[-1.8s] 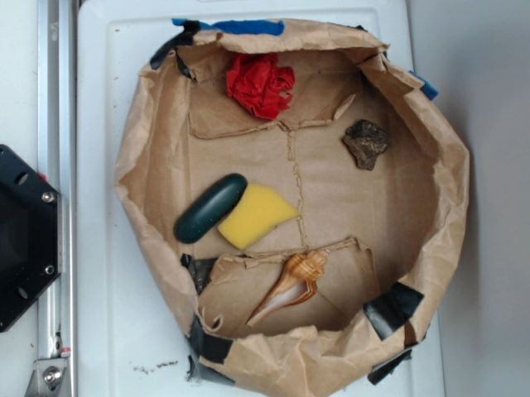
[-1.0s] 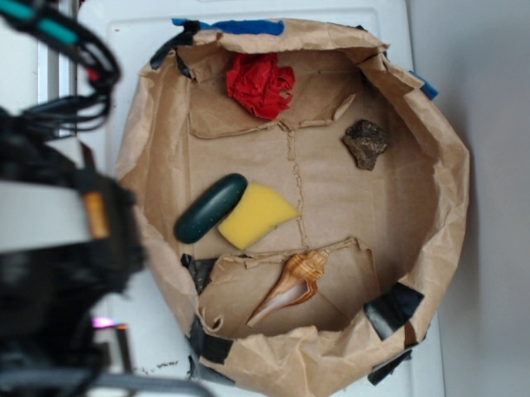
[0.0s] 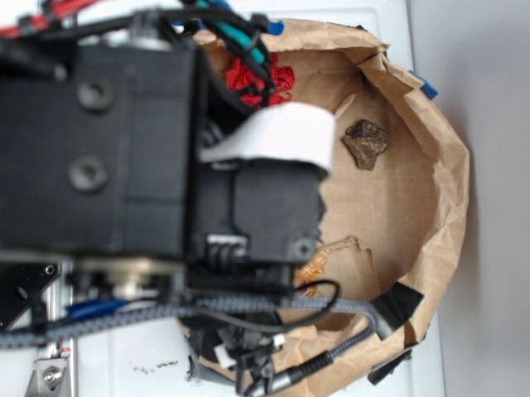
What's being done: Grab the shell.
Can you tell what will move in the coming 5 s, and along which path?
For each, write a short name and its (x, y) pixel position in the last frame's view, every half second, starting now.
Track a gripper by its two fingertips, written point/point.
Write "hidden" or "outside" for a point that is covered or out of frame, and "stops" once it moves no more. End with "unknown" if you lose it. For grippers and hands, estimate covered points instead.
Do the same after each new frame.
orange spiral seashell: (292, 285) (292, 285) (292, 285) (292, 285) (292, 285) (292, 285) (292, 285) (292, 285) (292, 285) (305, 287) (328, 286)
yellow sponge: hidden hidden (256, 216) (256, 216) (256, 216) (256, 216) (256, 215) (260, 205) (266, 192) (266, 183) (266, 181)
dark green toy cucumber: hidden hidden (210, 208) (210, 208) (210, 208) (211, 208) (212, 208) (210, 204) (205, 199) (201, 195) hidden
black robot gripper: (254, 194)/(243, 302) (262, 205)/(252, 292) (262, 221)/(247, 299) (268, 231)/(253, 307) (243, 232)/(251, 316) (234, 250)/(268, 328) (243, 257)/(285, 332) (244, 247)/(284, 323) (240, 230)/(273, 310) (253, 227)/(289, 306) (289, 233)/(317, 307)

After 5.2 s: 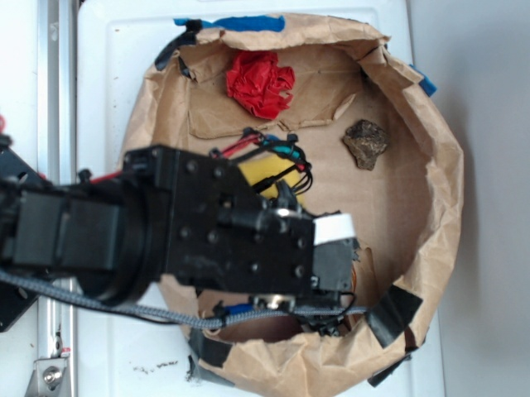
black robot gripper: (305, 235)/(328, 308) (307, 231)/(321, 308) (318, 228)/(330, 309) (321, 229)/(323, 313) (319, 231)/(308, 318) (319, 235)/(295, 323) (330, 243)/(296, 328) (342, 255)/(306, 331) (340, 258)/(298, 329) (329, 249)/(284, 320) (329, 237)/(285, 309)

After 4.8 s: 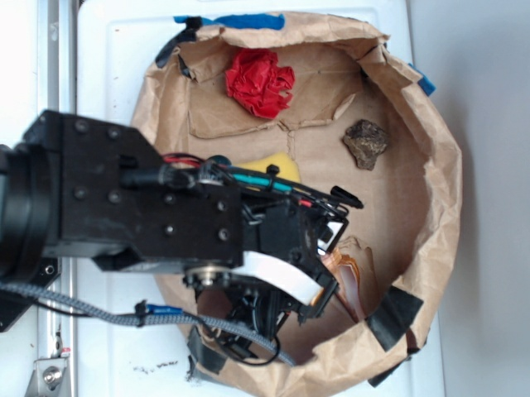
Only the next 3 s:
orange spiral seashell: (344, 279) (344, 279) (344, 279) (344, 279) (343, 279) (336, 270) (311, 227)
black robot gripper: (325, 240)/(280, 313) (334, 233)/(294, 304) (345, 247)/(300, 310) (351, 257)/(304, 314) (346, 263)/(317, 304) (339, 254)/(316, 291) (312, 208)/(296, 247)

